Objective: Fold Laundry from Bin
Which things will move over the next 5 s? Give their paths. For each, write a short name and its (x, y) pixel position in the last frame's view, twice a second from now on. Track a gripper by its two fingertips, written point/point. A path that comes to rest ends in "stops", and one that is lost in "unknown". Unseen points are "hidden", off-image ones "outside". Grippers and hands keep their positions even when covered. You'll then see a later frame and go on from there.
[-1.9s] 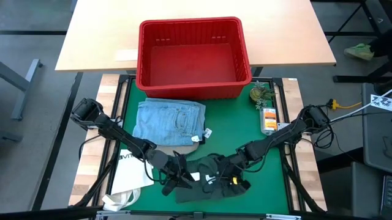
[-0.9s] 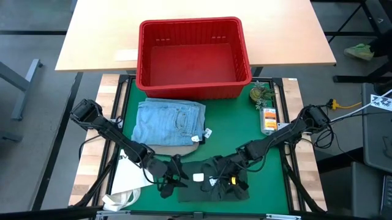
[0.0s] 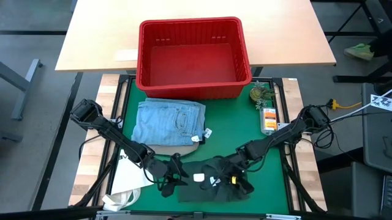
dark green garment with white tags: (213, 181) (213, 181) (213, 181) (213, 181) (213, 181) (213, 181) (222, 183) stops
left gripper: (189, 177)/(188, 185) (189, 176)/(188, 184) (189, 175)/(188, 183) (189, 175)/(188, 183) (189, 177)/(187, 185) (188, 178)/(187, 186) (188, 178)/(187, 186) (193, 176)/(192, 184) (209, 172)/(208, 180) stops
right gripper: (233, 194)/(236, 193) (233, 193)/(236, 193) (233, 190)/(236, 188) (225, 180)/(229, 178) (228, 180)/(232, 178) (232, 182)/(235, 180) (239, 180)/(242, 178) (243, 180)/(246, 179) (241, 182)/(244, 180) (239, 181)/(242, 180) (237, 181)/(239, 179)

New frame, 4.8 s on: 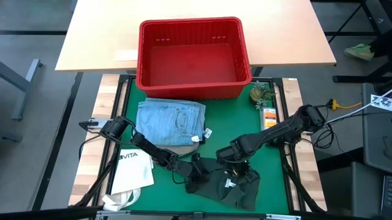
right gripper: (238, 181)/(241, 180) (234, 180)/(236, 178) (234, 186)/(237, 184) (235, 190)/(238, 188) (238, 190)/(241, 189) (242, 190)/(245, 189) (247, 189)/(250, 188) (248, 189)/(251, 187) (248, 188)/(250, 186) (245, 185)/(247, 183) (243, 183)/(245, 181)

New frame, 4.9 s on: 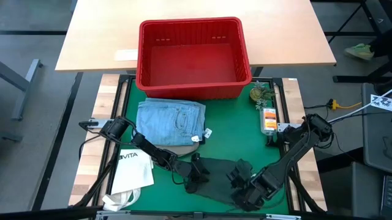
left gripper: (209, 172)/(208, 180) (209, 172)/(208, 180) (209, 172)/(208, 180) (211, 171)/(210, 179) (208, 167)/(207, 174) (203, 165)/(202, 173) (202, 165)/(201, 173) (202, 166)/(201, 173) (198, 168)/(198, 177) (194, 167)/(191, 176) (192, 168)/(190, 174)
right gripper: (243, 183)/(245, 181) (244, 183)/(246, 182) (244, 184)/(247, 182) (246, 185)/(249, 183) (244, 185)/(247, 183) (246, 185)/(249, 183) (248, 186)/(250, 184) (249, 186)/(251, 184) (247, 187)/(250, 185) (250, 190)/(251, 186) (254, 194)/(255, 188)

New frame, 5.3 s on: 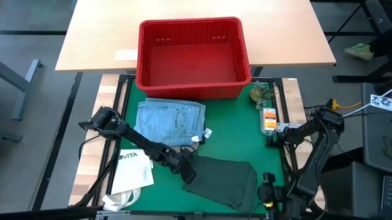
left gripper: (192, 169)/(190, 172) (189, 172)/(187, 175) (186, 176)/(185, 178) stops
right gripper: (257, 196)/(258, 189) (255, 200)/(256, 192) (248, 202)/(249, 193) (246, 199)/(248, 189) (244, 195)/(247, 185) (246, 196)/(248, 185) (246, 196)/(249, 185) (247, 196)/(249, 185) (244, 194)/(247, 183) (242, 192)/(245, 181) (243, 189)/(246, 179)

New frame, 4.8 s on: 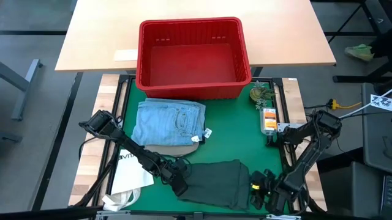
dark green garment with white tags: (214, 184) (214, 184) (214, 184) (214, 184) (208, 179) (203, 176) (198, 172) (194, 166) (185, 153) (173, 138) (160, 122)
left gripper: (186, 176)/(185, 178) (186, 175)/(185, 178) (187, 175)/(186, 178) (187, 175)/(186, 178) (186, 174)/(185, 177) (186, 172)/(185, 175) (185, 170)/(184, 173) (184, 165)/(183, 167) (176, 152)/(175, 154) (163, 135)/(162, 137) (150, 118)/(149, 120)
right gripper: (244, 191)/(246, 181) (243, 186)/(246, 176) (242, 186)/(245, 176) (239, 182)/(241, 178) (236, 179)/(237, 176) (229, 175)/(229, 173) (220, 172)/(220, 170) (211, 165)/(210, 162) (198, 152)/(198, 149) (184, 136)/(184, 134) (170, 121)/(170, 119)

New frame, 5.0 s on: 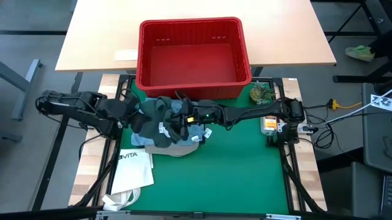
left gripper: (150, 118)/(149, 120) (150, 121)/(149, 124) (150, 124)/(149, 126) (147, 123)/(146, 127) (145, 122)/(143, 128) (151, 122)/(148, 128) (167, 123)/(165, 129) (178, 124)/(176, 129) (182, 123)/(179, 129) stops
right gripper: (170, 121)/(170, 119) (173, 124)/(172, 121) (175, 127)/(174, 124) (183, 130)/(181, 125) (194, 131)/(192, 125) (202, 132)/(199, 125) (204, 131)/(201, 125) (205, 129)/(202, 122) (206, 127)/(203, 121) (203, 128)/(200, 122) (195, 131)/(192, 125)

